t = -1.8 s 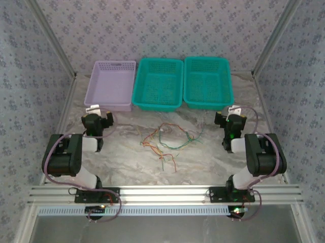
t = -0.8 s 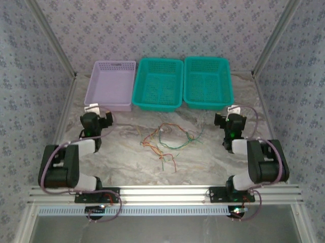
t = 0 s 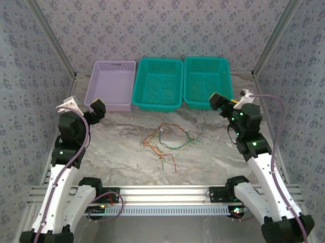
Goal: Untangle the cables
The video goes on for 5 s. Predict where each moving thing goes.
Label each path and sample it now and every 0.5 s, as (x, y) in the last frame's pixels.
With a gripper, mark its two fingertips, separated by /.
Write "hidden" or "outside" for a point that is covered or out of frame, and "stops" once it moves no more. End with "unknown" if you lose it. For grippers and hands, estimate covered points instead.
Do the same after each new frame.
orange cable: (160, 132) (160, 132) (160, 132) (160, 132) (160, 132) (160, 132) (159, 132) (155, 132) (152, 131) (148, 129) (148, 128)
green cable: (180, 140) (180, 140) (180, 140) (180, 140) (180, 140) (180, 140) (179, 140) (175, 139) (172, 137) (167, 133) (166, 131)
robot's left gripper: (81, 110)/(98, 101) (88, 123)/(107, 116) (89, 126)/(109, 121) (90, 127)/(110, 123) (91, 127)/(111, 124) (91, 127)/(112, 124) (91, 127)/(112, 124) (91, 127)/(112, 124) (92, 127)/(113, 124) (110, 126)/(129, 123) (123, 132)/(141, 130)
robot's right gripper: (215, 94)/(230, 101) (182, 120)/(200, 121) (183, 139)/(201, 142) (175, 146)/(188, 150) (174, 152)/(184, 156) (174, 151)/(181, 154) (174, 153)/(178, 154) (174, 152)/(175, 152) (171, 146)/(172, 146) (165, 134)/(165, 134) (165, 130)/(165, 130)

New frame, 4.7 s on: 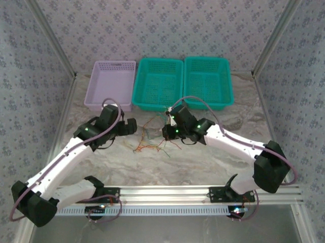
yellow cable: (160, 136) (164, 132) (167, 128) (175, 126) (183, 123) (188, 120) (193, 117) (194, 114) (188, 112) (183, 107) (177, 106)
red cable: (156, 145) (159, 144) (161, 142) (168, 141) (174, 137) (179, 133) (180, 129) (181, 126) (174, 123) (171, 114) (164, 112)
orange cable: (146, 128) (149, 129) (151, 129) (152, 130) (152, 130) (152, 132) (151, 135) stops
robot's left gripper: (113, 127)/(132, 124) (131, 134)/(148, 133) (141, 137)/(158, 137) (140, 142)/(157, 142) (137, 142)/(153, 142) (138, 149)/(154, 149) (138, 147)/(154, 146) (127, 139)/(143, 140) (134, 137)/(149, 140) (156, 144)/(167, 155) (160, 139)/(168, 149)
robot's right gripper: (164, 133)/(164, 133) (167, 130)/(167, 129) (169, 126)/(169, 126) (178, 124)/(178, 124) (188, 122)/(188, 122) (195, 120)/(195, 119) (200, 120)/(201, 120) (202, 116)/(202, 116) (196, 113)/(196, 113) (193, 106)/(193, 106) (188, 103)/(188, 104)

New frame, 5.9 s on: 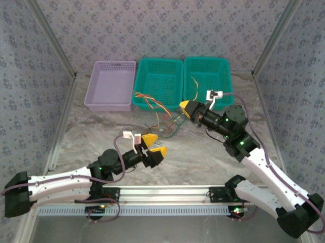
yellow cable: (169, 105) (158, 111) (153, 115) (149, 117) (146, 119) (143, 120) (156, 116) (180, 108) (195, 113) (209, 120) (219, 123)
red cable: (157, 110) (148, 114) (142, 117) (139, 119) (137, 122) (134, 124) (142, 120) (155, 110) (162, 117) (168, 127) (171, 131)
robot's left gripper: (158, 137)/(166, 148) (157, 135)/(165, 145) (152, 132)/(159, 140) (154, 134)/(159, 140) (150, 134)/(153, 137) (152, 136)/(153, 137) (150, 138)/(151, 139) (143, 144)/(143, 144) (138, 148)/(138, 148) (131, 149)/(131, 150) (126, 147)/(126, 147)
robot's right gripper: (181, 104)/(181, 104) (171, 110)/(171, 110) (166, 114)/(166, 115) (159, 118)/(159, 118) (158, 119)/(158, 119) (158, 119)/(158, 119) (170, 115)/(170, 115) (199, 103)/(199, 104) (214, 108)/(214, 109) (227, 117)/(227, 117) (240, 115)/(240, 115)

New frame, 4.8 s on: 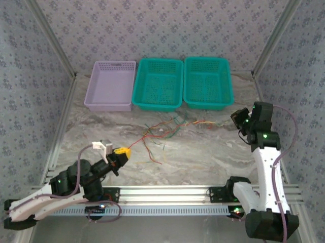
yellow cable: (216, 124) (225, 121) (236, 118) (240, 116) (238, 115) (229, 113) (231, 102) (238, 76) (235, 60) (223, 59) (210, 71)
red cable: (171, 132) (163, 129) (150, 126) (130, 119) (119, 116) (139, 122) (152, 125) (158, 128) (160, 129) stops
robot's left gripper: (130, 150)/(130, 150) (118, 142)/(118, 142) (100, 132)/(101, 132) (75, 121)/(76, 121) (90, 120)/(90, 120) (114, 124)/(114, 124) (127, 129)/(127, 129) (135, 134)/(135, 135) (136, 135)/(137, 135) stops
robot's right gripper: (235, 115)/(235, 115) (243, 117)/(243, 118) (251, 116)/(252, 116) (257, 117)/(258, 118) (248, 111)/(249, 111) (239, 108)/(240, 108) (250, 90)/(250, 91) (261, 66)/(262, 66) (259, 37)/(259, 37) (239, 42)/(239, 42) (223, 63)/(224, 63)

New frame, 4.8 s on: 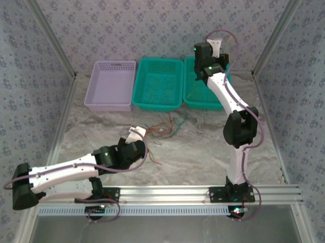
yellow cable: (210, 71) (209, 71) (219, 56) (222, 55) (218, 65) (210, 75) (213, 68) (219, 55) (225, 46) (233, 53) (219, 73)
red cable: (160, 129) (160, 129) (161, 130) (161, 130) (162, 130) (164, 130) (166, 130) stops
orange cable: (151, 137) (151, 137) (151, 137) (151, 137) (152, 137) (154, 138) (156, 138) stops
green cable: (169, 129) (169, 129) (169, 129) (169, 129) (170, 130) (177, 134) (179, 135) stops
teal basket: (208, 83) (208, 83) (208, 83) (208, 83) (207, 83) (206, 84) (208, 84) (212, 84) (215, 85) stops
robot's right gripper: (227, 57)/(227, 57) (230, 55)/(231, 55) (242, 43)/(242, 43) (247, 39)/(247, 39) (232, 54)/(233, 54) (216, 74)/(216, 74) (227, 53)/(227, 53) (231, 45)/(232, 45) (249, 36)/(250, 36) (255, 36)/(255, 36) (238, 56)/(238, 56)

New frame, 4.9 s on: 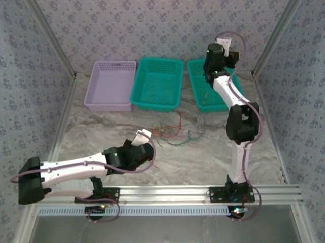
yellow cable: (220, 72) (214, 78) (215, 77) (218, 75) (219, 74) (217, 76) (215, 78) (214, 80) stops
red cable: (168, 131) (168, 131) (168, 131) (168, 131) (167, 129) (165, 124) (163, 119) (161, 109) (159, 89) (157, 70) (162, 73)
robot's left gripper: (139, 139)/(140, 139) (139, 140)/(140, 140) (139, 141)/(139, 141) (139, 141)/(140, 141) (139, 140)/(140, 141) (141, 139)/(141, 139) (140, 133)/(141, 133) (140, 108)/(141, 108) (133, 73)/(134, 73) (137, 66)/(137, 67) (136, 70)/(136, 70)
robot's right gripper: (239, 53)/(239, 53) (230, 60)/(230, 60) (223, 69)/(228, 68) (214, 71)/(224, 70) (232, 67)/(246, 70) (229, 78)/(242, 84) (227, 73)/(240, 80) (206, 65)/(222, 70) (209, 80)/(230, 86) (230, 91)/(252, 100) (225, 100)/(246, 108)

